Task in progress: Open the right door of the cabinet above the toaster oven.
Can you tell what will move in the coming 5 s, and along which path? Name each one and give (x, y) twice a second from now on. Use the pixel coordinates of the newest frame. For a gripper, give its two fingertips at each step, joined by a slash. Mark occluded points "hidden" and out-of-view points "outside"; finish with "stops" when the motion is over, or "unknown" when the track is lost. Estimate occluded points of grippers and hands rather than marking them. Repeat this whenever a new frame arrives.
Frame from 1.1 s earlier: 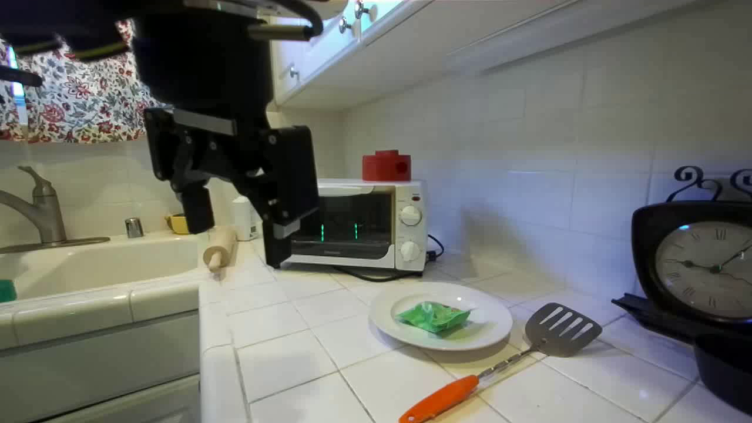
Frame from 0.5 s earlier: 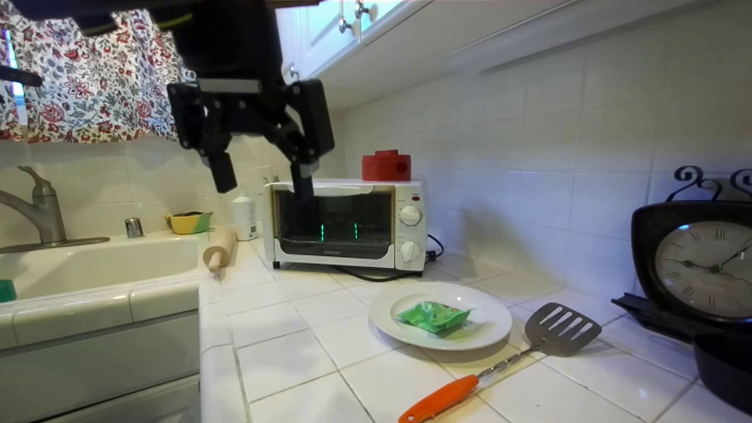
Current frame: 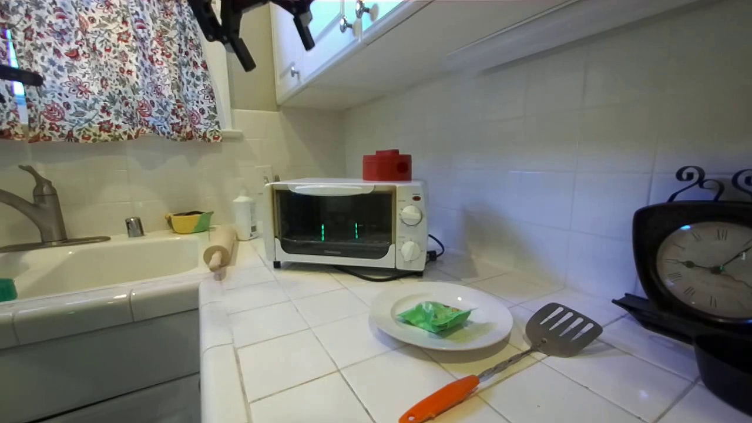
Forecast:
black robot gripper: (250, 68)/(310, 48) (245, 4)/(282, 6) (297, 16)/(277, 7) (314, 18)/(286, 8) (325, 18)/(297, 9) (335, 17)/(307, 10) (344, 17)/(317, 10) (349, 17)/(323, 11) (352, 17)/(327, 11) (355, 18)/(330, 12) (349, 16)/(323, 9)

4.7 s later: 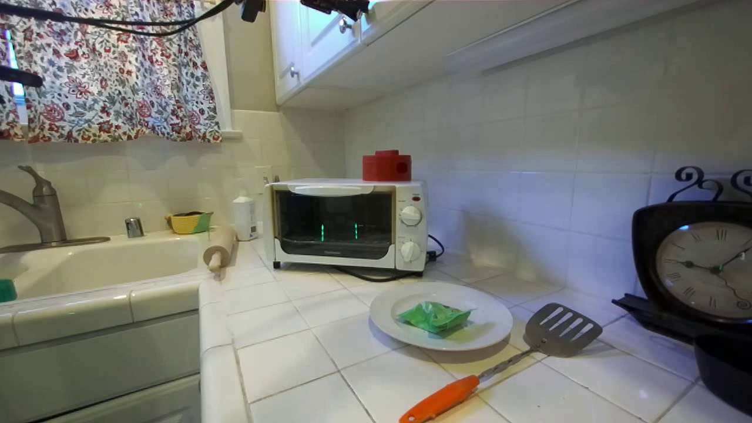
white cabinet door with metal knob: (388, 14) (378, 14) (369, 13) (335, 9) (296, 5) hidden hidden hidden hidden hidden hidden
black robot gripper: (356, 18)/(331, 12) (346, 15)/(319, 7) (335, 12)/(307, 3) outside outside outside outside outside outside outside outside

